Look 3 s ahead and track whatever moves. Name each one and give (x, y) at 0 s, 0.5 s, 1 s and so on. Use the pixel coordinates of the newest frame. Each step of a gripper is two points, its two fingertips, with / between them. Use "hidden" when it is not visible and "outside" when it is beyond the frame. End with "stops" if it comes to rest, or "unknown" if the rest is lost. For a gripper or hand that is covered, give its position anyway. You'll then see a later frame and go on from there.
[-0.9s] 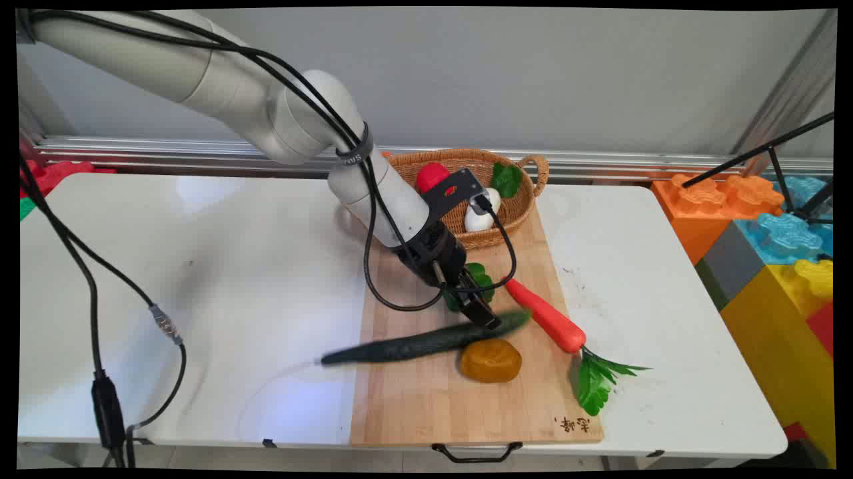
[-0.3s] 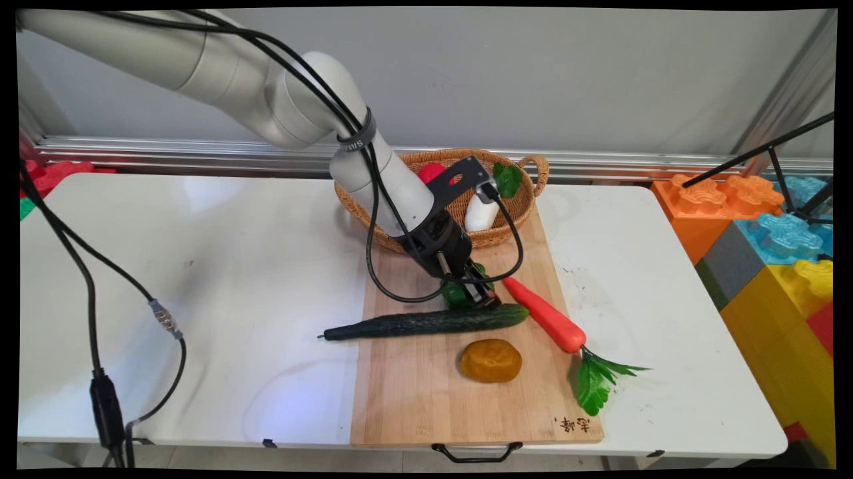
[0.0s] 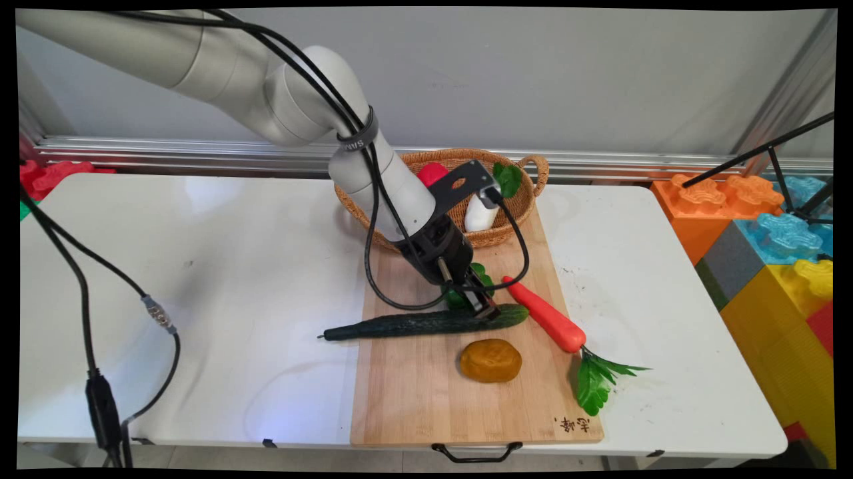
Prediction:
brown potato: (490, 361) (490, 361) (490, 361) (493, 340) (495, 319) (494, 286) (477, 207)
black robot gripper: (492, 317)/(481, 293) (497, 349)/(485, 318) (500, 377)/(488, 345) (504, 354)/(492, 325) (508, 331)/(496, 305) (509, 296)/(497, 273) (494, 211)/(484, 195)

